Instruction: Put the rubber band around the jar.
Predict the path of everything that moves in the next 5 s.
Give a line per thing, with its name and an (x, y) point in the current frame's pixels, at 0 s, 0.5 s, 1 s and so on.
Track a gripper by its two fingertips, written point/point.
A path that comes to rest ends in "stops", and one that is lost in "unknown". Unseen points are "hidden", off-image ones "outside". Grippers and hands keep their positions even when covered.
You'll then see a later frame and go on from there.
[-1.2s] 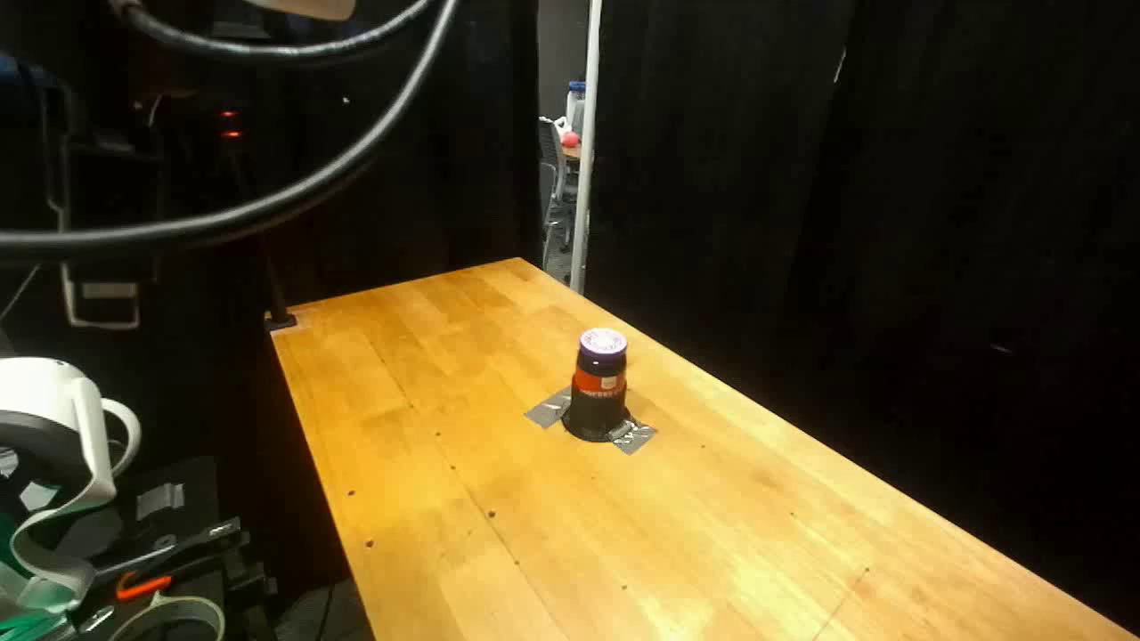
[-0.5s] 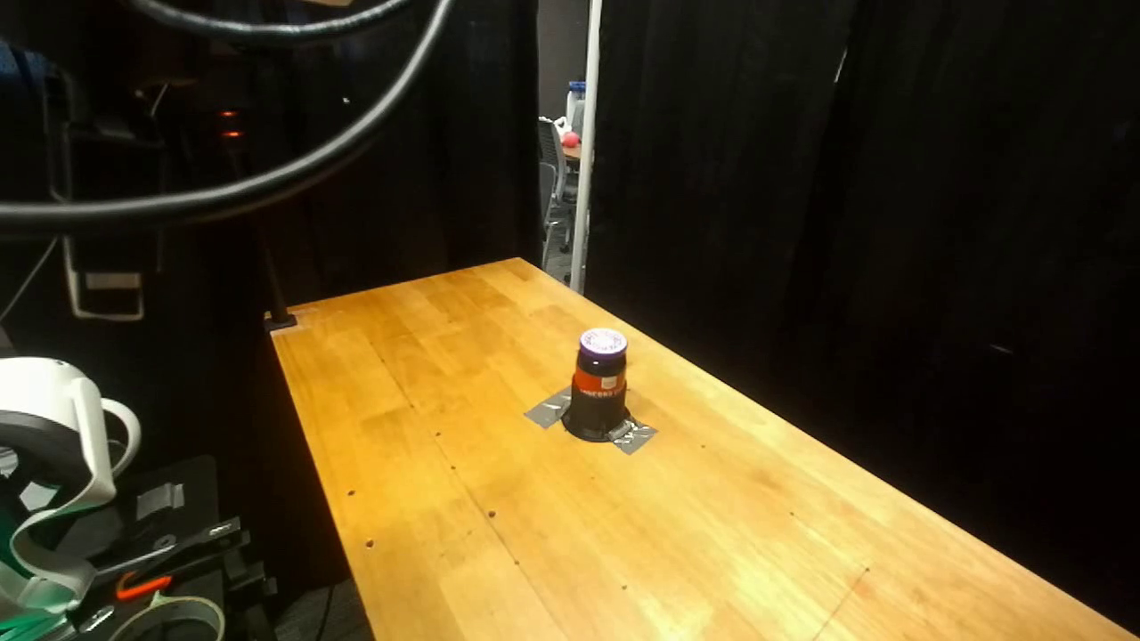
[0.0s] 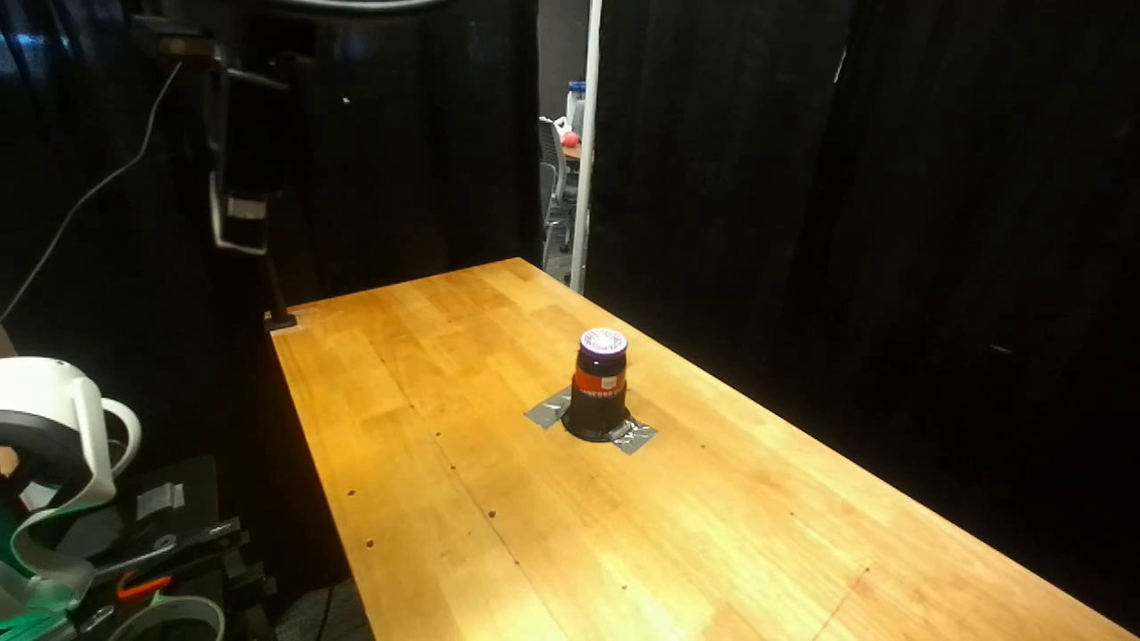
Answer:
thin tan rubber band: (235, 217) (429, 219) (551, 256) (595, 288) (610, 312) (625, 336) (619, 350) (601, 360) (584, 370) (575, 385) (581, 374)
gripper: (247, 252)/(237, 208) (452, 236)/(429, 218) (578, 273)/(543, 253) (635, 317)/(597, 294) (651, 350)/(612, 326) (651, 367)/(611, 342) (643, 369)/(603, 342) (613, 379)/(576, 347) (595, 391)/(560, 355) (585, 408)/(554, 369) (582, 397)/(568, 380)

